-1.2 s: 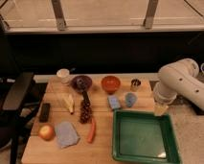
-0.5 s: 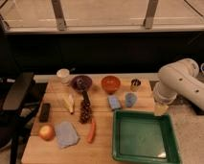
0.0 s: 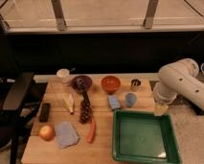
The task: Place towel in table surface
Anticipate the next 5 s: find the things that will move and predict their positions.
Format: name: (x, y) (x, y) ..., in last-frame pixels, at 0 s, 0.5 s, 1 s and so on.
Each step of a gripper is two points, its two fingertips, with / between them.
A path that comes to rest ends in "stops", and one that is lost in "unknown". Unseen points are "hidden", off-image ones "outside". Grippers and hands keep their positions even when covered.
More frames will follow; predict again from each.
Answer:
robot's right gripper: (157, 116)/(152, 97) (157, 116)/(152, 97) (156, 115)/(151, 96) (140, 113)/(131, 95) (118, 117)/(108, 99) (118, 117)/(108, 100) (109, 118)/(97, 101) (87, 125)/(72, 111) (80, 132)/(65, 121) (79, 132)/(64, 121) (73, 134)/(59, 122)

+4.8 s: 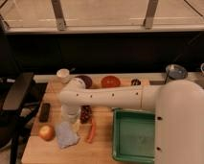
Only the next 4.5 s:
blue-gray towel: (67, 135) (67, 135) (67, 135) (66, 135) (66, 134) (67, 129) (68, 125) (68, 123) (69, 131) (70, 133)
robot's right gripper: (75, 134)/(61, 122) (73, 136)/(60, 124) (73, 137)/(64, 127) (70, 133)/(69, 131) (70, 130)/(69, 129) (69, 121)/(68, 120) (72, 112)/(71, 111) (76, 122)/(70, 115) (79, 133)/(68, 120) (80, 136)/(66, 119)

